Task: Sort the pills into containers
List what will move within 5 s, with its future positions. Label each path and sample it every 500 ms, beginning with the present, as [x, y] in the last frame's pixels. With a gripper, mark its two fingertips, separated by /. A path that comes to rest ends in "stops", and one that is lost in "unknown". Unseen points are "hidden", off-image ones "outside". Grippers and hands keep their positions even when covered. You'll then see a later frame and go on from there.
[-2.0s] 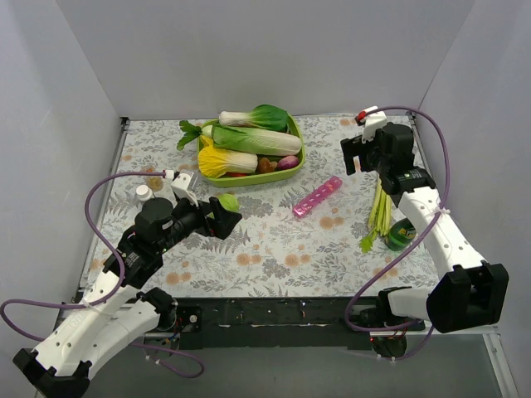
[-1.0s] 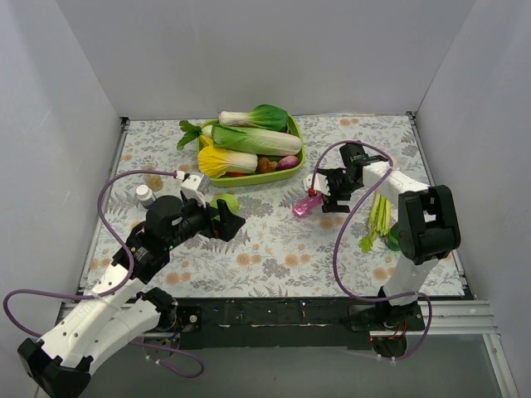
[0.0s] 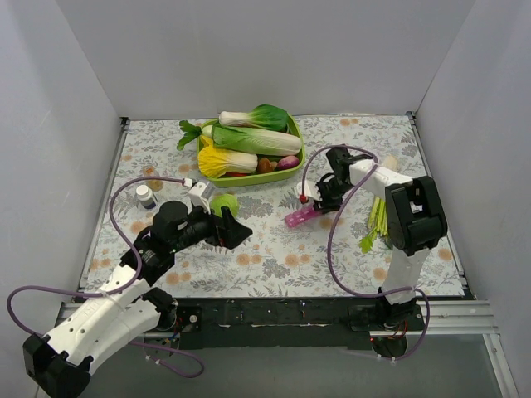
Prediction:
pink pill organizer: [312, 211] [281, 247] [275, 255] [274, 256] [275, 257] [276, 257] [277, 257] [279, 254] [281, 253] [281, 252] [280, 249]
robot's left gripper: [231, 223]/[252, 230] [239, 250]/[255, 247] [246, 235]/[260, 247] [252, 245]/[257, 272] [255, 254]/[257, 277] [256, 260]/[257, 273] [255, 258]/[257, 270] [256, 255]/[258, 267] [257, 254]/[259, 267] [257, 253]/[260, 265] [257, 228]/[269, 253]
robot's right gripper: [322, 213]/[318, 202] [284, 256]/[281, 243] [292, 258]/[287, 236] [295, 265]/[286, 242] [288, 263]/[280, 243] [288, 262]/[283, 248] [287, 261]/[284, 249] [286, 255]/[283, 243] [283, 239]/[283, 230] [283, 229]/[285, 216] [298, 211]/[304, 187]

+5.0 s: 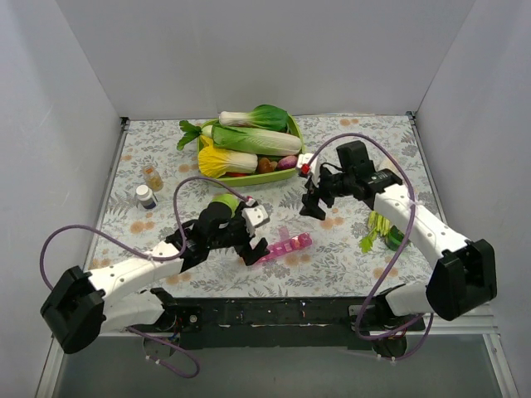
clear bottle of yellow pills: [153, 178] hidden [153, 178] [153, 178] [153, 178] [155, 178] [170, 176] [207, 171] [276, 209] [290, 206] [292, 206]
small round bottle cap: [149, 170] hidden hidden hidden [149, 170] [152, 169] hidden [200, 165] [264, 202] [277, 202] [279, 202]
robot's left gripper: [257, 226]/[270, 251] [149, 170]/[180, 161] [137, 182]/[163, 170] [141, 181]/[159, 174] [142, 169]/[157, 164] [142, 172]/[158, 166] [148, 169]/[158, 166] [178, 157]/[188, 154] [260, 199]/[267, 197] [273, 196]/[280, 193] [275, 197]/[282, 194]
robot's right gripper: [300, 212]/[305, 187] [305, 221]/[310, 198] [305, 231]/[307, 207] [305, 233]/[306, 210] [305, 235]/[306, 213] [306, 236]/[307, 214] [307, 239]/[306, 216] [307, 228]/[304, 199] [286, 216]/[285, 185] [287, 229]/[290, 203] [286, 219]/[288, 203]

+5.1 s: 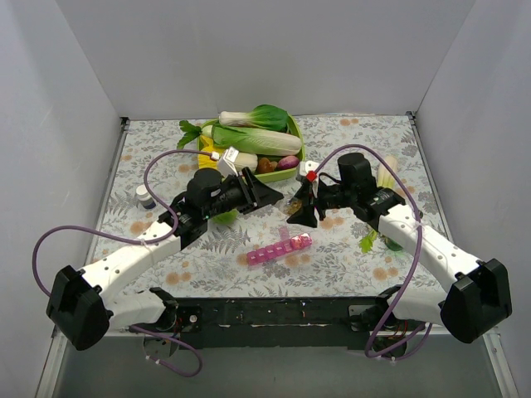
clear bottle of yellow pills: [292, 206] [293, 219] [297, 234] [296, 236] [297, 234] stops
small round bottle cap: [280, 202] [280, 217] [283, 233] [282, 235] [285, 231] stops
robot's left gripper: [275, 198]/[282, 194] [251, 197]/[268, 214] [268, 225]/[272, 257] [284, 227]/[287, 253] [286, 229]/[291, 239] [274, 240]/[275, 239] [269, 225]/[280, 255] [284, 209]/[292, 243] [291, 221]/[294, 237] [284, 227]/[290, 234] [279, 229]/[285, 225]
robot's right gripper: [286, 220]/[287, 204] [292, 235]/[290, 217] [296, 248]/[291, 230] [296, 250]/[291, 232] [296, 251]/[292, 234] [297, 246]/[295, 229] [296, 246]/[294, 229] [296, 247]/[293, 230] [296, 248]/[292, 230] [297, 248]/[295, 231] [294, 243]/[292, 226]

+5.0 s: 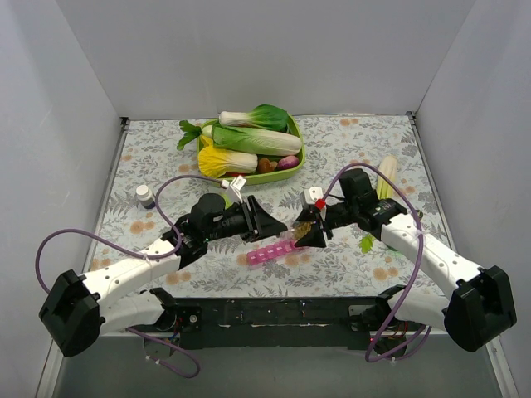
robot's left gripper: [279, 229]/[285, 226] [263, 222]/[276, 216] [263, 224]/[268, 256] [284, 230]/[286, 252] [287, 231]/[289, 243] [286, 230]/[290, 239] [286, 230]/[291, 239] [283, 229]/[290, 230] [275, 233]/[292, 221] [264, 227]/[276, 251] [278, 219]/[283, 251]
robot's right gripper: [294, 244]/[292, 227] [297, 240]/[295, 222] [297, 248]/[293, 232] stops

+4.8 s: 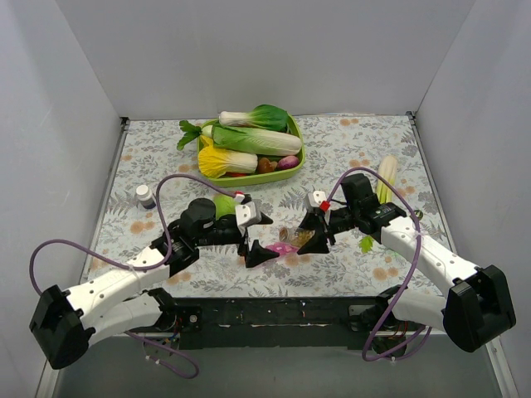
robot's left gripper: [273, 222]/[280, 254] [286, 222]/[288, 242] [287, 229]/[291, 235] [283, 232]/[293, 225] [271, 222]/[288, 228] [274, 216]/[283, 248] [286, 224]/[290, 243] [287, 227]/[293, 235] [285, 231]/[293, 226] [281, 226]/[289, 220] [263, 221]/[271, 219]

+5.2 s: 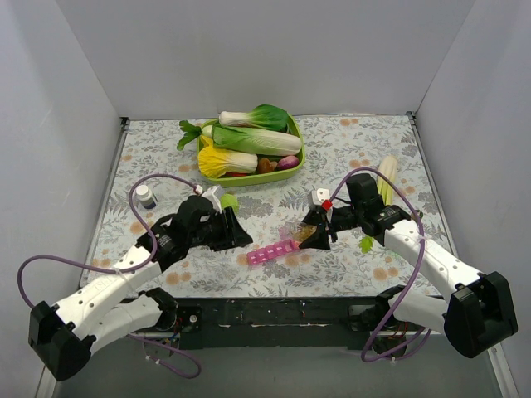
clear bottle of yellow pills: [299, 231] [300, 231] [301, 230] [303, 229] [304, 228] [315, 183] [340, 107] [397, 89] [355, 165] [321, 219] [320, 211]
robot's left gripper: [242, 241]/[251, 239] [220, 253]/[230, 248] [214, 252]/[224, 247] [209, 253]/[222, 246] [205, 253]/[228, 243] [221, 221]/[245, 222] [222, 219]/[245, 220] [224, 217]/[248, 221] [224, 215]/[248, 225] [227, 216]/[251, 230] [229, 217]/[252, 231]
robot's right gripper: [298, 245]/[296, 228] [299, 243]/[297, 227] [300, 242]/[298, 226] [300, 242]/[299, 226] [300, 241]/[299, 224] [304, 194]/[307, 178] [357, 89]/[363, 73] [382, 99]/[386, 83] [328, 205]/[327, 191] [317, 236]/[313, 227] [315, 204]/[310, 192]

